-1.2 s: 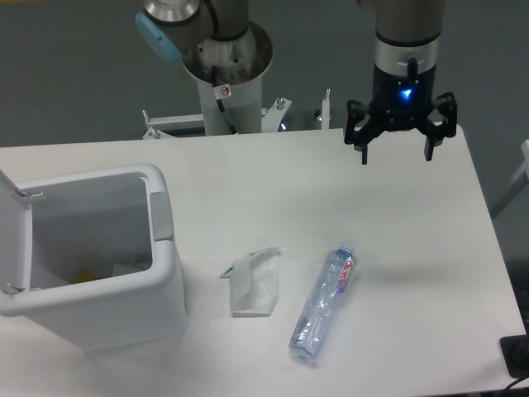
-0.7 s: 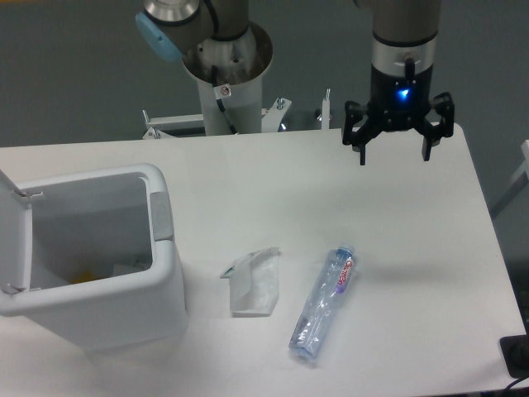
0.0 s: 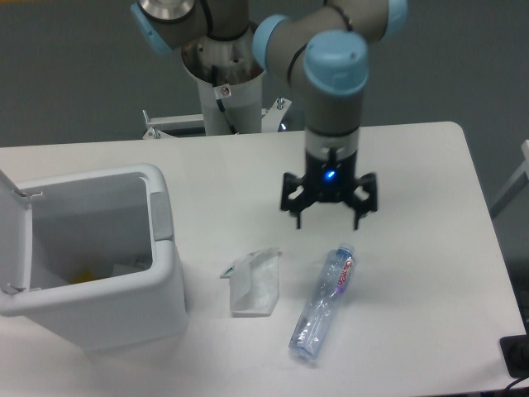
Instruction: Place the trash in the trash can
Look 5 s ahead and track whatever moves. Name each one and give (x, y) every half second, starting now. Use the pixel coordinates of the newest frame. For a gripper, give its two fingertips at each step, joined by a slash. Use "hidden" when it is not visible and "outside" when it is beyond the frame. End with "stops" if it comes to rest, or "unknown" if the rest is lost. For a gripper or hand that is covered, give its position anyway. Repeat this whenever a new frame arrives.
white plastic wrapper: (253, 283) (253, 283) (253, 283) (256, 282) (268, 280) (240, 259) (160, 213) (103, 238) (104, 265) stops
gripper: (355, 223)/(303, 224) (296, 261)/(250, 250) (270, 282)/(227, 268) (244, 282)/(243, 282) (244, 279)/(244, 279) (272, 258)/(272, 258) (162, 196)/(162, 196) (70, 200)/(54, 192) (108, 217)/(41, 185) (287, 259)/(221, 245) (353, 318)/(295, 310)

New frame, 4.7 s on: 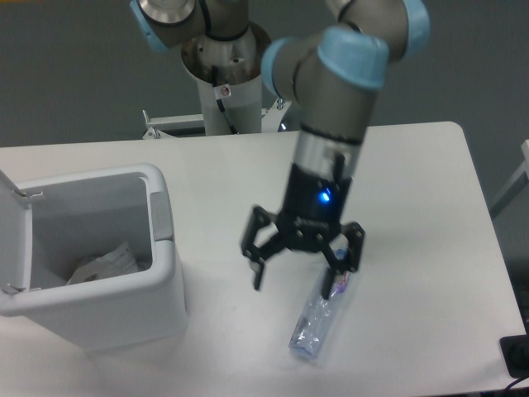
clear plastic bottle: (323, 303) (323, 303) (323, 303) (323, 303) (323, 303) (323, 303) (323, 303) (328, 303) (338, 305) (302, 274) (199, 249)
gripper: (314, 292)/(250, 280) (358, 324)/(303, 313) (347, 332)/(299, 318) (331, 343)/(286, 328) (327, 345)/(283, 331) (328, 344)/(287, 331) (322, 344)/(292, 334) (321, 345)/(295, 336) (340, 348)/(310, 340) (367, 335)/(326, 330) (210, 290)/(160, 277)

